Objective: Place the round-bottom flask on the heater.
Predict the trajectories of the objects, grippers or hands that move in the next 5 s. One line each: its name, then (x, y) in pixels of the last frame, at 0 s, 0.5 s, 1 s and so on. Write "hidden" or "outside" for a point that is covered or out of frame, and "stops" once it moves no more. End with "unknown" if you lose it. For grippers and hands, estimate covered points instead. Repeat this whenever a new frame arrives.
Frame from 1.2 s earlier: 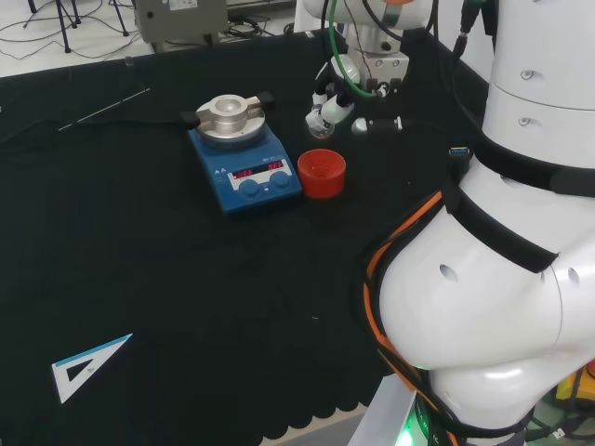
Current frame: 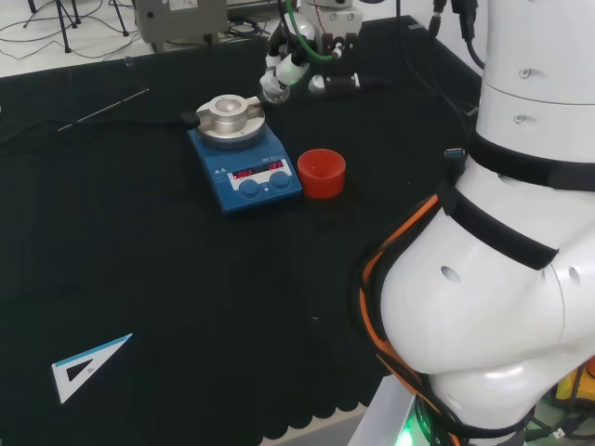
clear glass round-bottom flask: (275, 87) (257, 82) (235, 82) (235, 83) (227, 90) (226, 93) stops
robot's hand: (270, 79) (250, 69) (227, 73) (227, 74) (218, 81) (218, 79) (220, 88) (221, 93) (220, 75) (221, 62) (225, 51)

